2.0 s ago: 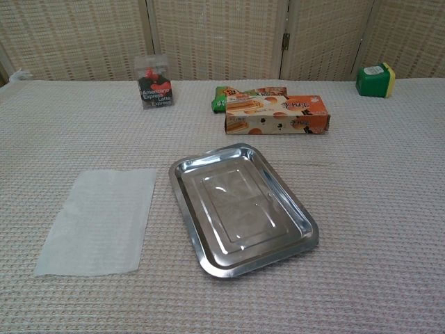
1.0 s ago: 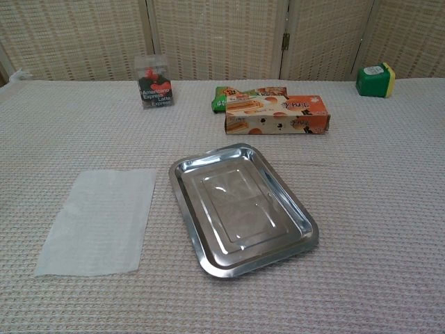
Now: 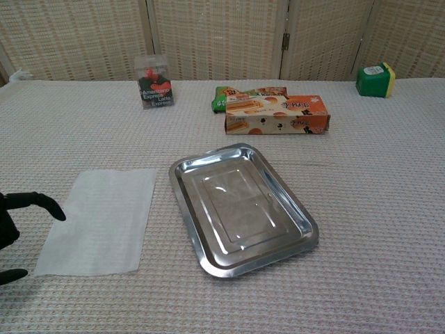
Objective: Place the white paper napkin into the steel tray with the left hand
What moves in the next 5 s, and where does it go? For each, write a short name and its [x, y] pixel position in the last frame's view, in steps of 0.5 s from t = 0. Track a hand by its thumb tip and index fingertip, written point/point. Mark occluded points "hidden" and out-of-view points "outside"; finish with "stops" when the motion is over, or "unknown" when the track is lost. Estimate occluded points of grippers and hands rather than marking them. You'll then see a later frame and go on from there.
white paper napkin: [102, 222] [102, 222] [102, 222] [102, 222] [101, 221] [101, 217] [99, 205] [95, 174] [80, 145] [125, 114] [180, 135]
left robot hand: [26, 272]/[63, 219] [45, 278]/[74, 232] [54, 292]/[79, 248] [56, 280]/[80, 246] [53, 271]/[74, 242] [56, 256]/[67, 238] [53, 230]/[60, 218] [52, 183]/[59, 169] [53, 128]/[57, 118] [101, 87]/[103, 79] [155, 116]/[158, 109]

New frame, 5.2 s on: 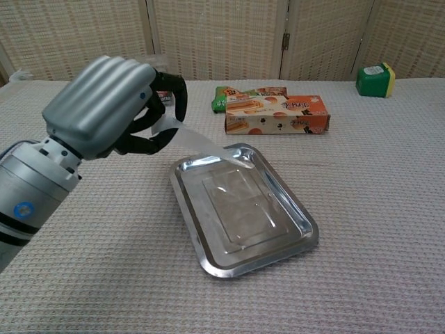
white paper napkin: [202, 143] [228, 170] [242, 192] [241, 199] [238, 207] [226, 204] [225, 209] [225, 209] [225, 209] [229, 213] [237, 210]
left robot hand: [177, 128]/[179, 120] [204, 169]/[208, 165] [222, 204]/[229, 197] [220, 224]/[241, 189] [211, 242]/[251, 176] [193, 235]/[241, 164] [175, 248]/[229, 175] [154, 235]/[182, 208] [168, 239]/[193, 228] [180, 256]/[204, 246] [193, 257]/[217, 246]

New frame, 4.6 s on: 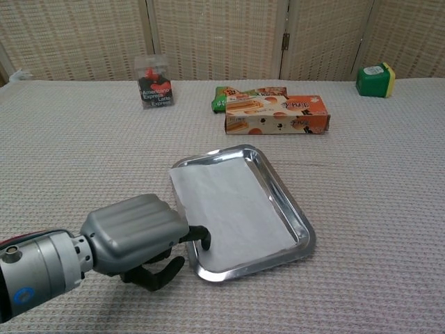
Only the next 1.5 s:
white paper napkin: [230, 214] [239, 209] stops
left robot hand: [182, 259]/[206, 249] [195, 257]/[220, 246] [195, 251]/[219, 239] [173, 207]/[207, 182]

